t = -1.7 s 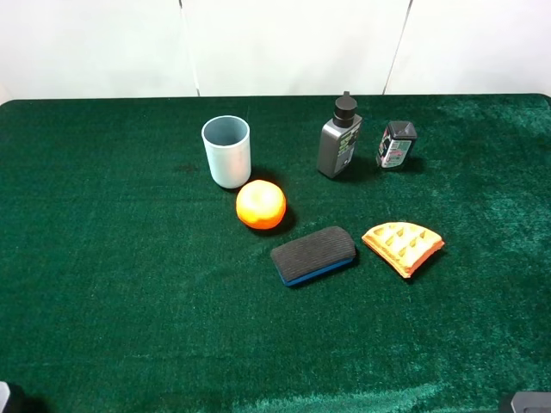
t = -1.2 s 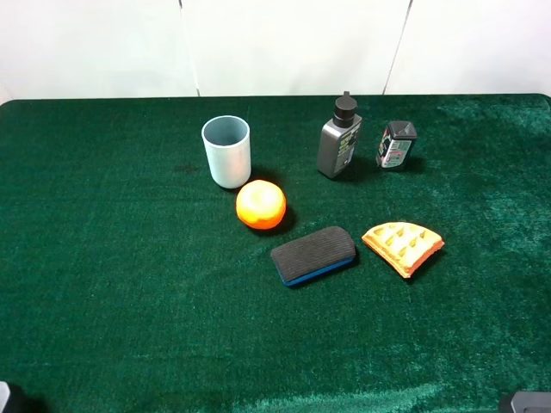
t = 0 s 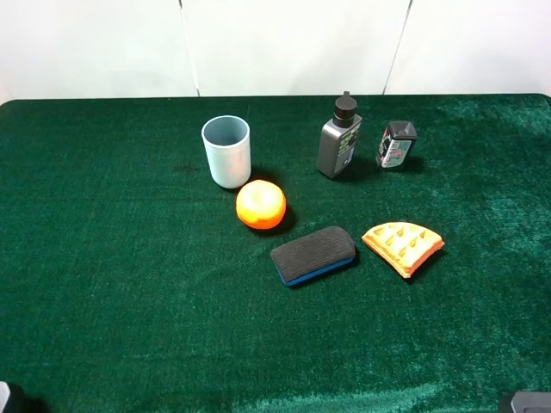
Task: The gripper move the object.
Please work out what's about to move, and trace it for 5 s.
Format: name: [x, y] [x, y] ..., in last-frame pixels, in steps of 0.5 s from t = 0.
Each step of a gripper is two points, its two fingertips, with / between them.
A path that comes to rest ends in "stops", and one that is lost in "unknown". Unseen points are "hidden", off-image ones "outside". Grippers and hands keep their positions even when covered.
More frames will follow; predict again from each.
black robot gripper: outside outside outside [487, 62]/[549, 62] [444, 66]/[520, 64] [409, 93]/[475, 91] [395, 110]/[457, 109] [382, 127]/[438, 127] [371, 143]/[425, 144] [368, 154]/[420, 154] [367, 160]/[416, 159]

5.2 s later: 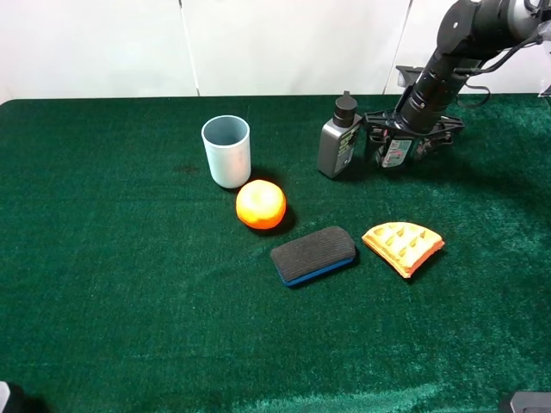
small black box with label: [396, 145] [397, 145] [401, 138] [416, 111] [424, 90] [406, 68] [384, 49] [306, 65] [238, 68] [199, 109] [192, 168]
black robot gripper: [368, 160]/[414, 159] [374, 160]/[410, 159] [382, 153]/[409, 153] [395, 128]/[422, 129] [401, 108]/[430, 109] [380, 86]/[411, 89] [355, 67]/[388, 71] [280, 84]/[314, 85] [212, 88]/[248, 86] [176, 133]/[211, 126] [177, 194]/[208, 182]

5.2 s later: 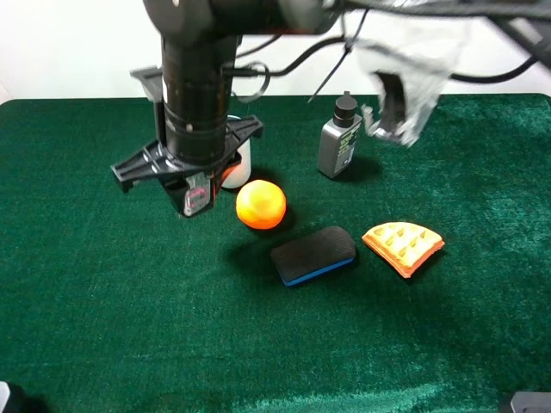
small black box with label: [194, 187] [199, 209] [207, 211] [213, 205] [212, 206] stops
black robot gripper: [181, 213]/[211, 200] [189, 232]/[215, 218] [199, 232]/[222, 216] [205, 226]/[229, 208] [199, 228]/[233, 203] [193, 230]/[237, 197] [187, 229]/[241, 189] [183, 199]/[245, 156] [188, 171]/[264, 125] [203, 125]/[291, 81] [267, 103]/[358, 52]

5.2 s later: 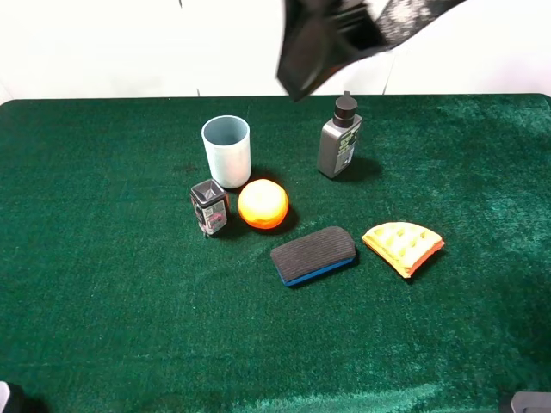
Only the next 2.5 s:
black robot gripper: [294, 98]/[385, 45] [383, 135]/[537, 60] outside outside outside outside

